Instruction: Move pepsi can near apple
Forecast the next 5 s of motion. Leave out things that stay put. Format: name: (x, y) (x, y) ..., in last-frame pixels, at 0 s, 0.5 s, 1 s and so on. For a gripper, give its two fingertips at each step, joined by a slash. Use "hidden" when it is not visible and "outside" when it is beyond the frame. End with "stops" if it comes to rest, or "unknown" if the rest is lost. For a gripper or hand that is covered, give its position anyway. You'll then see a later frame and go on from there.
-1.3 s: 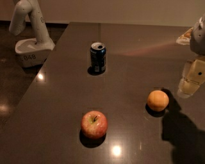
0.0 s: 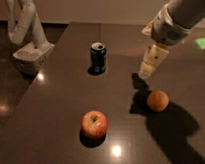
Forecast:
blue pepsi can: (98, 58) (98, 58) (98, 58) (98, 58) (98, 58) (98, 58) (99, 58) (101, 62) (102, 71) (103, 83) (103, 94)
robot gripper: (143, 77)/(143, 32) (125, 72)/(128, 33) (111, 69)/(116, 34) (102, 68)/(107, 35) (94, 67)/(100, 36) (95, 63)/(97, 44) (96, 61)/(97, 46) (99, 66)/(97, 49) (103, 76)/(96, 58) (106, 89)/(94, 70) (108, 101)/(92, 81)

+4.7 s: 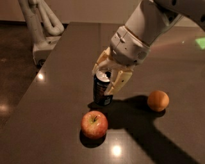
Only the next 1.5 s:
blue pepsi can: (103, 87) (103, 95) (103, 98) (102, 97)
robot gripper: (107, 94)/(94, 74) (108, 102)/(92, 83) (109, 106)/(92, 87) (111, 109)/(88, 81)

